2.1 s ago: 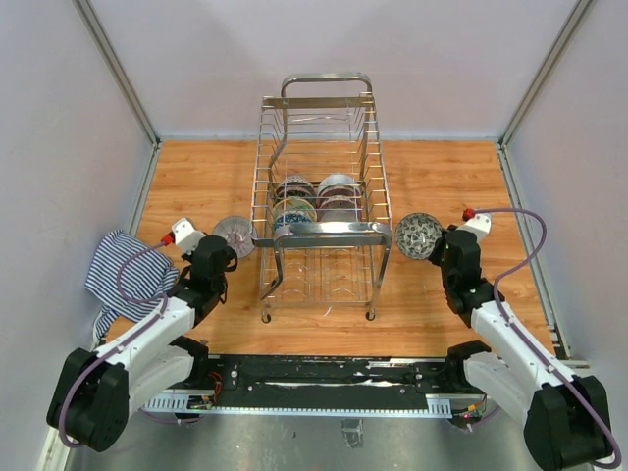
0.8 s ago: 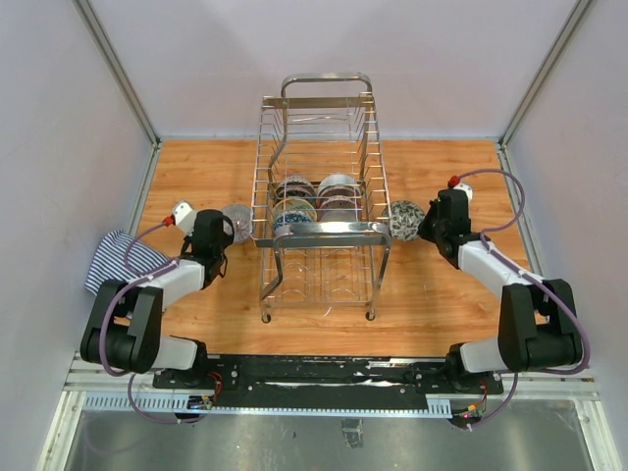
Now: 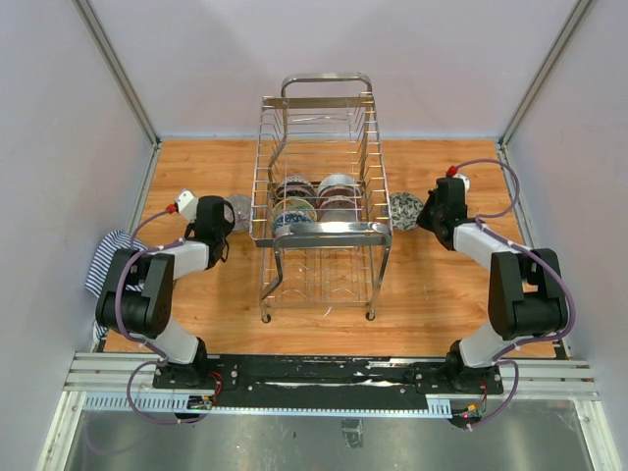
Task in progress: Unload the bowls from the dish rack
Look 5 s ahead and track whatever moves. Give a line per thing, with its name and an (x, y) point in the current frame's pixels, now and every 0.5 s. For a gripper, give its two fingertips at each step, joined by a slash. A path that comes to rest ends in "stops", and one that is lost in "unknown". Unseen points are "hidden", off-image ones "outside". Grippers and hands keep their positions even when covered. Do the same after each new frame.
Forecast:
robot's left gripper: (221, 222)/(221, 221) (223, 217)/(223, 217) (218, 220)/(228, 210) (208, 214)/(224, 196) (202, 212)/(223, 193) (214, 209)/(239, 199) (228, 213)/(255, 208) (242, 221)/(268, 218) (249, 228)/(275, 226) (253, 229)/(276, 227) (261, 226)/(277, 226)
robot's right gripper: (420, 217)/(421, 218) (418, 213)/(421, 215) (414, 209)/(421, 212) (422, 202)/(433, 208) (425, 197)/(439, 202) (412, 205)/(424, 206) (382, 211)/(393, 208) (372, 215)/(382, 211) (365, 221)/(375, 216) stops

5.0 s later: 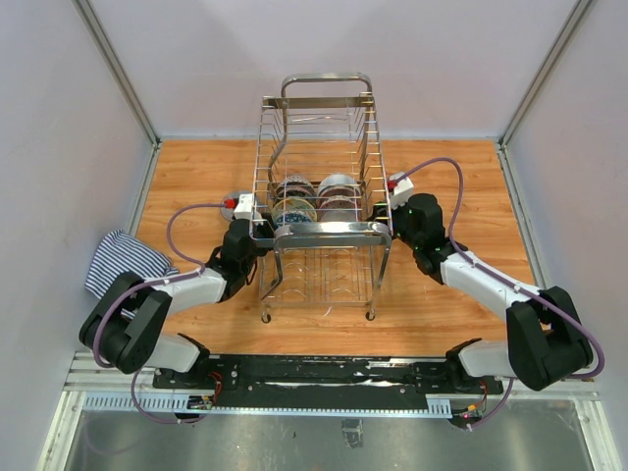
robot's right gripper: (365, 221)/(375, 216) (365, 221)/(375, 216) (358, 225)/(367, 220) (361, 222)/(370, 218) (352, 228)/(362, 224) (357, 224)/(367, 221) (357, 225)/(367, 223) (356, 228)/(365, 225) (355, 225)/(361, 224) stops

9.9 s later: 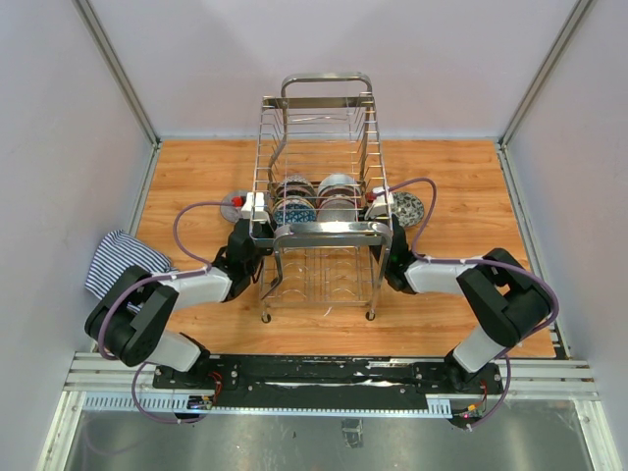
blue floral bowl: (294, 218) (296, 218) (296, 218) (296, 217) (295, 217) (296, 216) (295, 218) (292, 218) (291, 214) (275, 206) (256, 192)
light grey bowl: (339, 217) (339, 216) (339, 216) (340, 216) (341, 215) (342, 215) (342, 216) (342, 217) (348, 219) (371, 209) (397, 195)
robot's left gripper: (277, 221)/(277, 221) (278, 220)/(278, 220) (278, 220)/(278, 220) (277, 219)/(277, 219) (277, 219)/(277, 219) (278, 218)/(278, 218) (277, 222)/(277, 222) (275, 223)/(275, 223) (270, 219)/(270, 219) (261, 213)/(261, 213) (237, 201)/(237, 201)
robot's right gripper: (355, 217)/(357, 216) (356, 217)/(358, 216) (356, 216)/(358, 216) (357, 215)/(358, 215) (358, 215)/(359, 214) (360, 214)/(362, 214) (359, 217)/(360, 217) (359, 219)/(361, 218) (369, 219)/(371, 218) (385, 210)/(386, 210) (420, 200)/(422, 200)

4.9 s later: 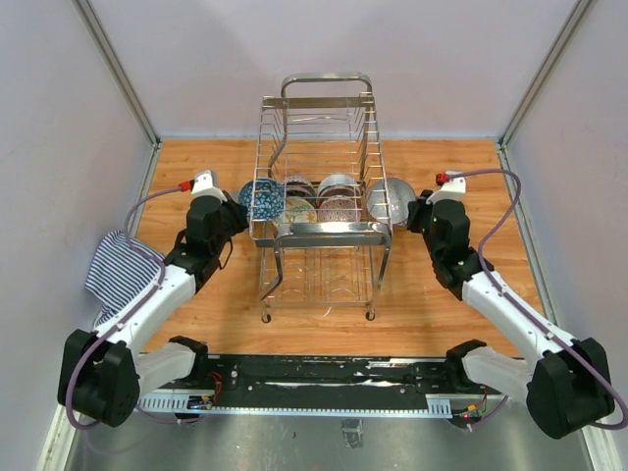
blue floral bowl: (262, 199) (241, 174) (238, 179) (234, 181) (236, 186) (237, 190) (237, 192) (237, 196) (239, 200) stops
light grey bowl: (391, 200) (412, 184) (414, 188) (415, 191) (414, 195) (410, 199) (409, 200) (407, 201) stops
robot's left gripper: (244, 207)/(244, 207) (228, 186)/(228, 186) (228, 197)/(228, 197) (226, 202)/(226, 202) (228, 203)/(228, 203) (229, 209)/(229, 209) (227, 211)/(227, 211) (227, 212)/(227, 212) (229, 216)/(229, 216) stops
robot's right gripper: (411, 202)/(413, 202) (432, 190)/(433, 190) (429, 198)/(431, 198) (430, 199)/(432, 200) (432, 202)/(434, 202) (426, 206)/(427, 207) (424, 209)/(425, 209) stops

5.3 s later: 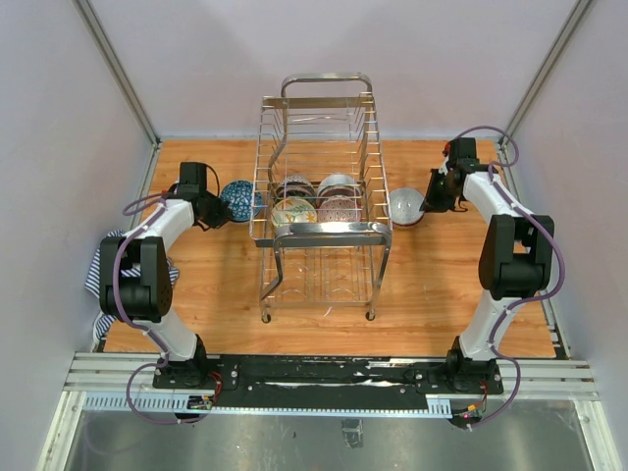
robot's left gripper: (231, 217)/(232, 216) (232, 217)/(232, 216) (232, 217)/(233, 215) (232, 217)/(233, 215) (233, 217)/(234, 215) (233, 218)/(235, 214) (233, 218)/(236, 213) (232, 216)/(236, 208) (231, 216)/(236, 207) (228, 211)/(234, 201) (229, 210)/(234, 201)

